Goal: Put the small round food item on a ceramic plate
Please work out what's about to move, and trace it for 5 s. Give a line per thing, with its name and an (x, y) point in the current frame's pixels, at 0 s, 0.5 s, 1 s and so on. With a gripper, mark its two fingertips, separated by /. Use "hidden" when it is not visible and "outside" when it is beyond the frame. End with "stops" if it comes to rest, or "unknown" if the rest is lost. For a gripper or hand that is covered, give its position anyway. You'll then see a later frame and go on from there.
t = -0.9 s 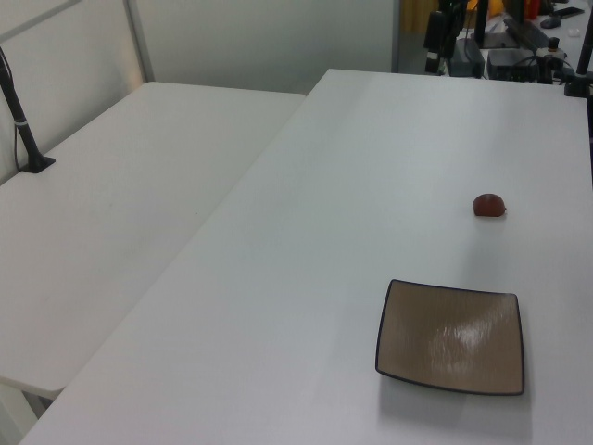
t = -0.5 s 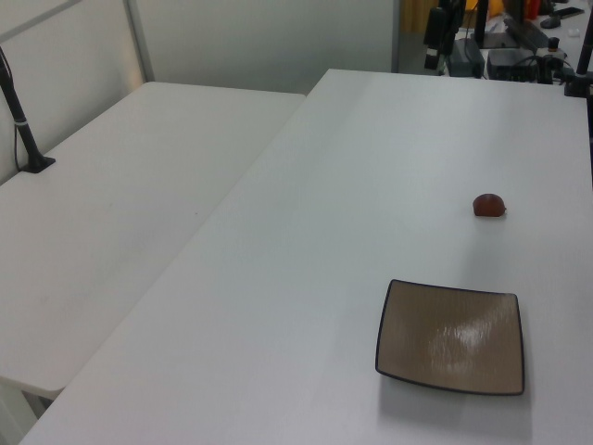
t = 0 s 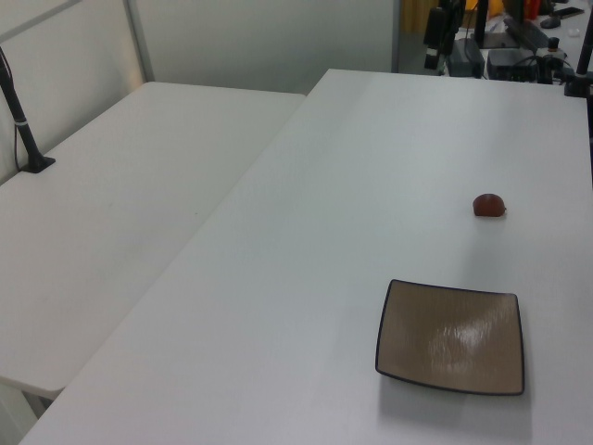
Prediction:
gripper: (446, 56)/(432, 69) (445, 56)/(432, 70) (446, 54)/(433, 68) (445, 54)/(433, 69) (443, 55)/(436, 71) (447, 59)/(441, 75) (447, 59)/(441, 74) (446, 61)/(441, 77) (453, 68)/(448, 83) (471, 101)/(469, 119) (505, 152)/(506, 176)

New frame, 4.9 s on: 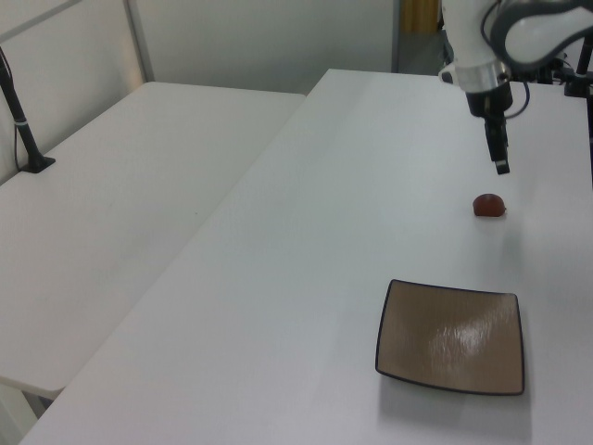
small reddish-brown chestnut: (489, 205) (489, 205) (489, 205) (490, 205) (481, 188) (472, 192) (460, 267) (449, 325) (447, 340) stops
gripper: (504, 146)/(505, 170) (498, 176)/(499, 199) (496, 192)/(498, 215) (498, 203)/(499, 212) (493, 189)/(495, 196) (476, 178)/(479, 186) (472, 263)/(474, 274) (459, 324)/(462, 338) (454, 322)/(460, 353) (428, 275)/(429, 307) (425, 103)/(408, 122)

